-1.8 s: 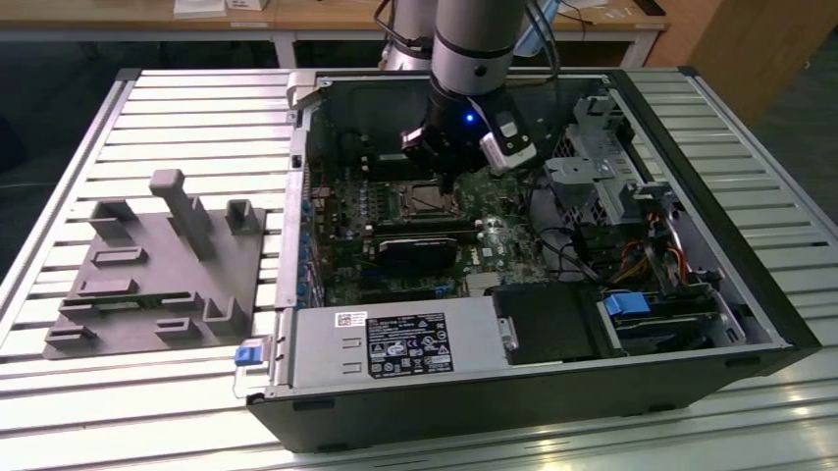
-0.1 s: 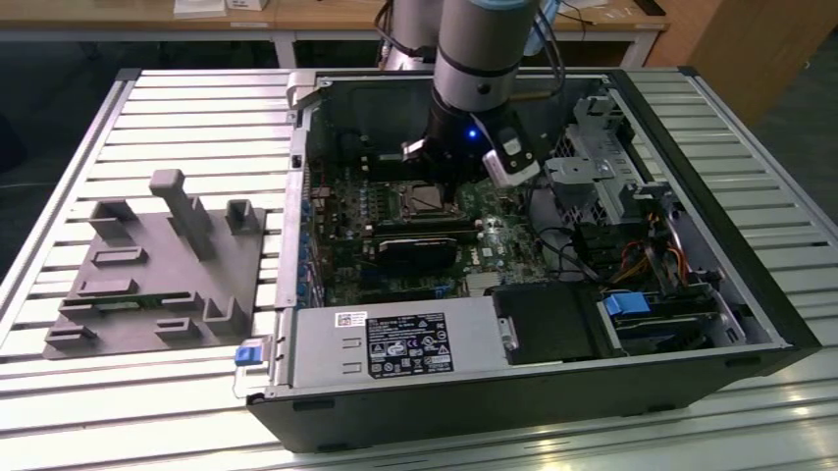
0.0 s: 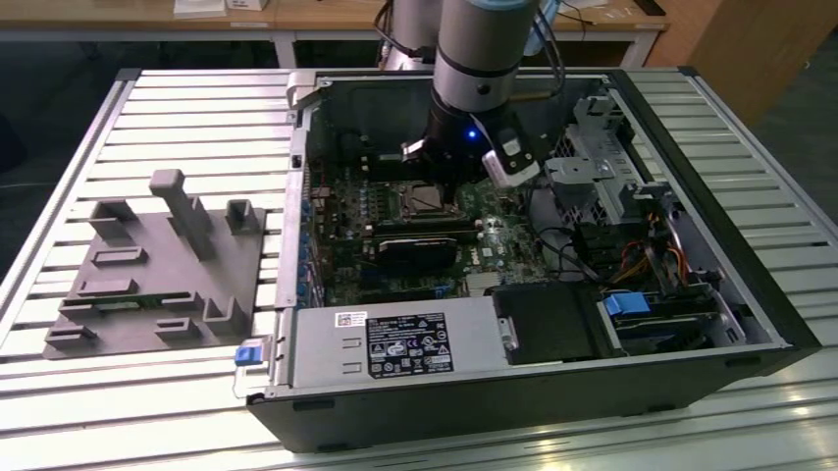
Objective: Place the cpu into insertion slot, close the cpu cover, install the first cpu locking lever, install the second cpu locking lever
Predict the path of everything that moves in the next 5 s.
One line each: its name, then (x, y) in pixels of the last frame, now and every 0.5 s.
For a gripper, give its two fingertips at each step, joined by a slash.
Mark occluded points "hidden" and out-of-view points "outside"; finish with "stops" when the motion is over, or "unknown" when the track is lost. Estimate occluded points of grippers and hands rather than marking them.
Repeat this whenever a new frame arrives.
metal CPU locking lever: (446, 205) (444, 207) (441, 207) (438, 208) (437, 209) (435, 210) (434, 210) stops
gripper: (445, 206)/(445, 206) (441, 208)/(441, 208) (436, 211)/(436, 211) (427, 212)/(427, 213) (422, 214)/(422, 214) (421, 219)/(421, 219) (419, 222)/(418, 222) (418, 220)/(417, 220) (415, 222)/(414, 222) stops

